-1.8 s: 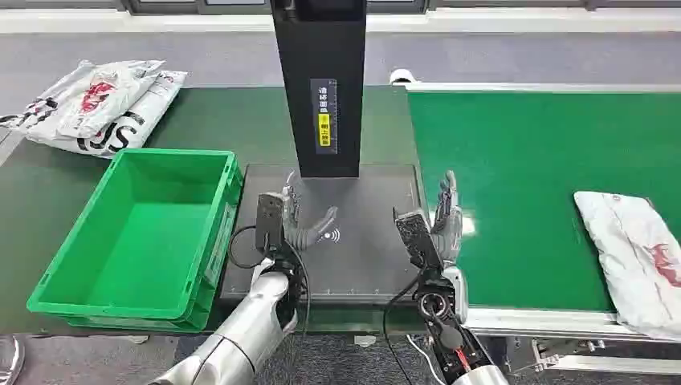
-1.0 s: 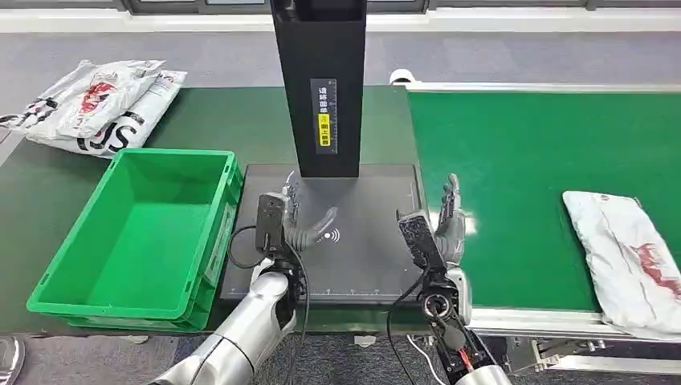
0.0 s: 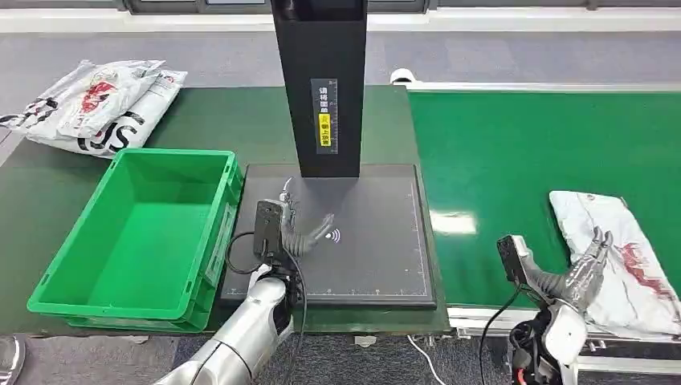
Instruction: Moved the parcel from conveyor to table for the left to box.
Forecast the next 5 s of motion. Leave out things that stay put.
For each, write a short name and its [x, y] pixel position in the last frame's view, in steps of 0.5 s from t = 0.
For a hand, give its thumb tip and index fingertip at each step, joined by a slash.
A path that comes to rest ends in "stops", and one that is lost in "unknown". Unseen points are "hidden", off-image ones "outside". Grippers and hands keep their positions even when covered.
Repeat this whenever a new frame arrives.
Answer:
white parcel bag with red print and round logo: [613, 262] [607, 262] [592, 253] [543, 210] [494, 167] [417, 168] [347, 212] [350, 221] [354, 231] [358, 240] [317, 213]
white parcel bag with red print: hidden hidden hidden hidden hidden hidden [679, 211] [678, 216] [677, 221] [677, 227] [675, 231]
left robot hand: [331, 215]/[291, 179] [333, 217]/[293, 180] [333, 218]/[293, 181] [323, 217]/[282, 180] [313, 216]/[271, 180] [303, 207]/[255, 167] [298, 196]/[249, 156] [314, 216]/[284, 178] [330, 235]/[319, 199] [346, 255]/[354, 220] [305, 207]/[303, 177]
right robot hand: [521, 248]/[598, 228] [536, 274]/[610, 262] [545, 287]/[612, 282] [527, 251]/[570, 243] [510, 215]/[529, 205] [427, 208]/[446, 196] [347, 264]/[362, 245] [366, 247]/[383, 218] [386, 230]/[404, 191] [405, 213]/[426, 165] [408, 207]/[431, 164]

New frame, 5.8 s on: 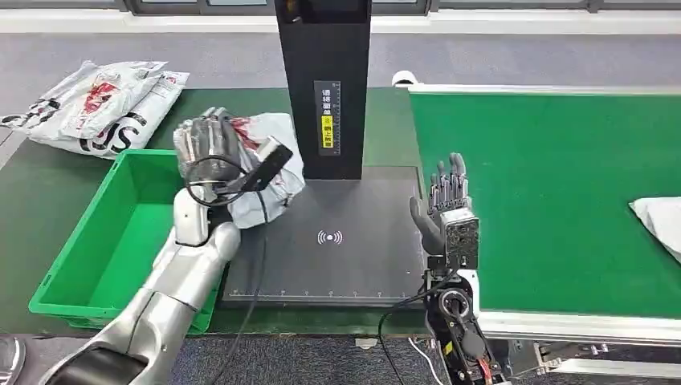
white parcel bag with red print and round logo: [253, 169] [194, 199] [134, 229] stops
white parcel bag with red print: [672, 237] [670, 241] [668, 245] [665, 248] [661, 250] [657, 251] [653, 253] [648, 255] [644, 256] [638, 257] [631, 258]
left robot hand: [240, 130]/[220, 108] [196, 169]/[173, 148] [152, 207]/[126, 188] [142, 175]/[106, 129] [194, 176]/[157, 129] [246, 177]/[207, 129] [298, 178]/[257, 130] [323, 194]/[286, 151] [325, 203]/[287, 163] [318, 204]/[281, 165] [314, 205]/[277, 166]
right robot hand: [413, 198]/[441, 163] [403, 202]/[429, 166] [393, 205]/[418, 170] [394, 216]/[421, 182] [406, 212]/[438, 182] [419, 209]/[455, 183] [431, 205]/[472, 183] [433, 211]/[481, 184] [458, 230]/[517, 182] [509, 243]/[581, 216] [533, 269]/[604, 249]

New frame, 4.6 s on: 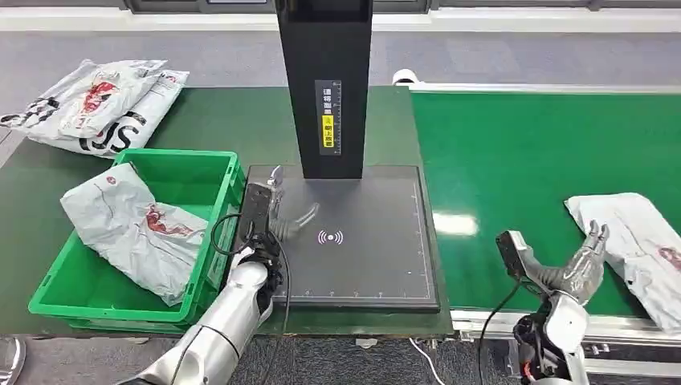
white parcel bag with red print: [636, 257] [630, 258] [623, 258] [616, 258] [609, 258] [603, 258] [597, 258] [589, 258] [579, 259] [546, 245] [489, 209]
left robot hand: [317, 204]/[280, 166] [314, 205]/[276, 166] [310, 206]/[272, 167] [305, 208]/[267, 170] [300, 212]/[262, 173] [298, 211]/[260, 174] [296, 211]/[257, 175] [299, 211]/[260, 175] [303, 212]/[265, 176] [298, 212]/[260, 176] [288, 209]/[247, 173]
right robot hand: [519, 246]/[594, 222] [536, 274]/[607, 256] [544, 293]/[613, 277] [541, 297]/[606, 277] [537, 282]/[602, 258] [533, 278]/[595, 250] [528, 273]/[588, 242] [529, 282]/[584, 255] [533, 287]/[572, 266] [527, 272]/[554, 256] [497, 233]/[515, 218]

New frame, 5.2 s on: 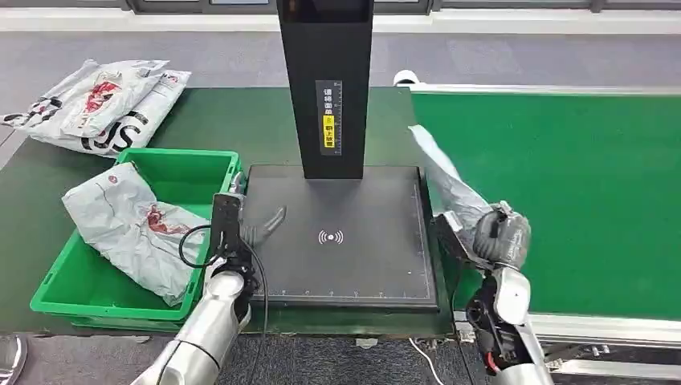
white parcel bag with red print: [466, 195] [369, 168] [348, 199] [341, 221] [337, 238] [337, 244] [333, 240] [311, 210] [289, 180] [260, 160] [197, 173]
wide white parcel bag with faded red print: hidden hidden hidden hidden [679, 204] [679, 212] [679, 220] [678, 226] [678, 232] [677, 238] [675, 244]
left robot hand: [284, 207]/[242, 172] [276, 188]/[227, 152] [262, 177]/[211, 139] [257, 184]/[204, 144] [280, 211]/[240, 163] [323, 241]/[310, 197] [327, 227]/[323, 209] [302, 189]/[293, 171] [277, 152]/[263, 132] [245, 130]/[227, 109] [201, 154]/[176, 137]
right robot hand: [485, 217]/[499, 203] [389, 195]/[402, 179] [331, 224]/[345, 206] [334, 219]/[359, 180] [350, 204]/[382, 157] [369, 183]/[400, 143] [364, 177]/[395, 135] [370, 180]/[402, 141] [376, 184]/[409, 148] [376, 183]/[411, 151] [371, 184]/[406, 156]

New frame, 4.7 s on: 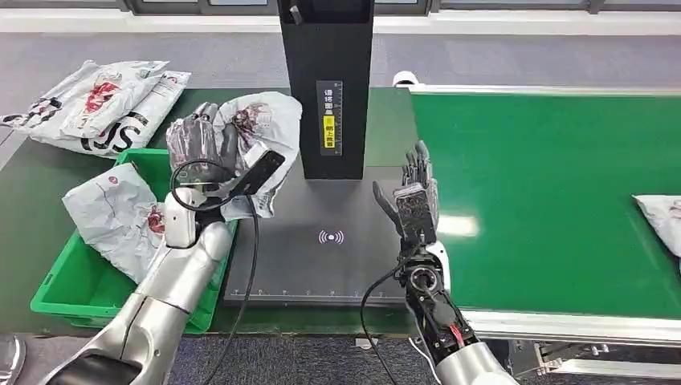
white parcel bag with red print: [247, 154] [164, 186] [155, 197] [153, 199] stops
wide white parcel bag with faded red print: [677, 240] [675, 247] [672, 251] [668, 253] [664, 254] [659, 255] [653, 255] [647, 255] [642, 255] [636, 256] [631, 256]
left robot hand: [231, 126]/[212, 104] [181, 173]/[152, 160] [176, 191]/[144, 184] [166, 168]/[118, 116] [179, 157]/[130, 104] [252, 172]/[209, 133] [273, 182]/[232, 142] [294, 192]/[254, 150] [310, 201]/[272, 157] [309, 205]/[271, 161] [307, 210]/[271, 166]
right robot hand: [375, 182]/[410, 152] [368, 186]/[403, 158] [362, 190]/[399, 164] [370, 195]/[407, 168] [376, 194]/[409, 168] [376, 198]/[413, 168] [375, 202]/[414, 170] [375, 205]/[414, 172] [383, 209]/[425, 175] [426, 214]/[478, 181] [469, 220]/[530, 187]

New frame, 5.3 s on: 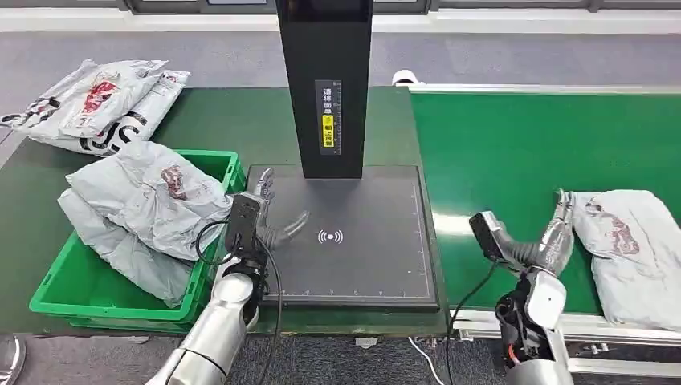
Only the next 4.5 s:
wide white parcel bag with faded red print: [628, 256] [621, 256] [614, 256] [608, 256] [602, 256] [596, 256] [589, 256] [582, 256] [561, 253] [551, 256]
right robot hand: [495, 223]/[562, 190] [503, 244]/[567, 213] [510, 265]/[572, 236] [518, 286]/[577, 259] [520, 287]/[578, 260] [522, 288]/[580, 261] [526, 290]/[583, 261] [527, 290]/[583, 262] [521, 287]/[550, 267] [519, 282]/[545, 264]

